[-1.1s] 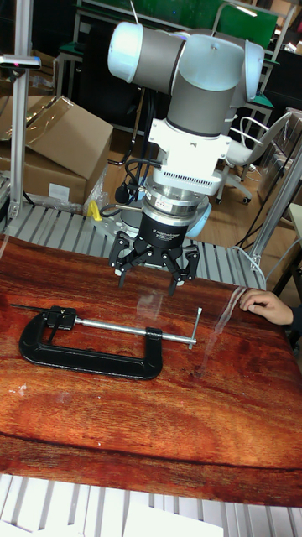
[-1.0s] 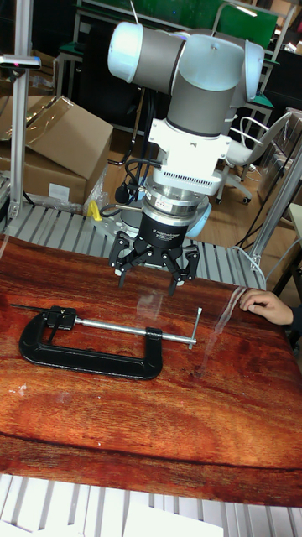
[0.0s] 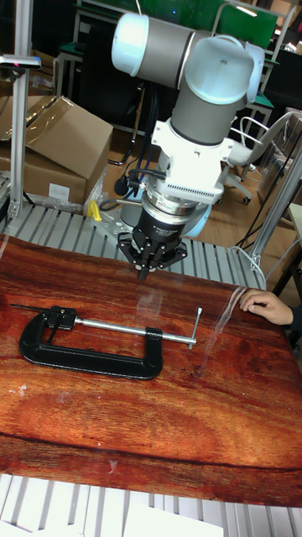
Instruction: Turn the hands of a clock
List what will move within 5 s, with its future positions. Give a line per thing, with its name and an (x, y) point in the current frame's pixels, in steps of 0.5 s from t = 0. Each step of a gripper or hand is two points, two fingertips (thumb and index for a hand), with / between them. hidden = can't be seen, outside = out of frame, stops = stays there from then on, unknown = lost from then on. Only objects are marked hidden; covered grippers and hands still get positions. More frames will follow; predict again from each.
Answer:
black two-finger gripper: (140, 278)/(143, 279) (139, 278)/(143, 279) (139, 280)/(142, 281) (138, 282)/(142, 283) (122, 293)/(125, 294) (84, 314)/(88, 315) (85, 312)/(89, 313) (88, 317)/(92, 317) (66, 328)/(69, 328) (42, 330)/(46, 329) (27, 328)/(30, 327)
human hand: (249, 308)/(244, 310) (251, 305)/(244, 302) (250, 307)/(244, 307) (249, 309)/(244, 310) stops

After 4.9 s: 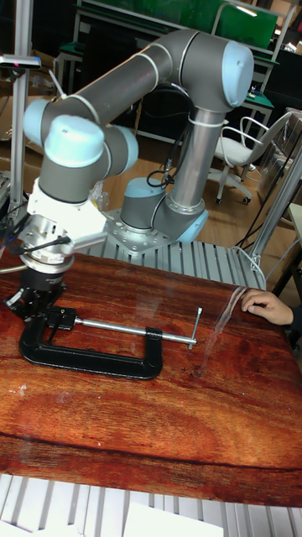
long black clock hand: (38, 309) (38, 309) (38, 309) (43, 303) (49, 299) (55, 297) (62, 296) (66, 296) stops
black two-finger gripper: (29, 329)/(32, 328) (20, 325)/(24, 323) (20, 322)/(23, 320) (30, 312)/(34, 311) (39, 306)/(42, 304) (46, 301)/(50, 299) (56, 298)/(59, 296) (60, 297)/(63, 296) (56, 291)/(59, 290) (65, 286)/(69, 286) (84, 281)/(88, 281)

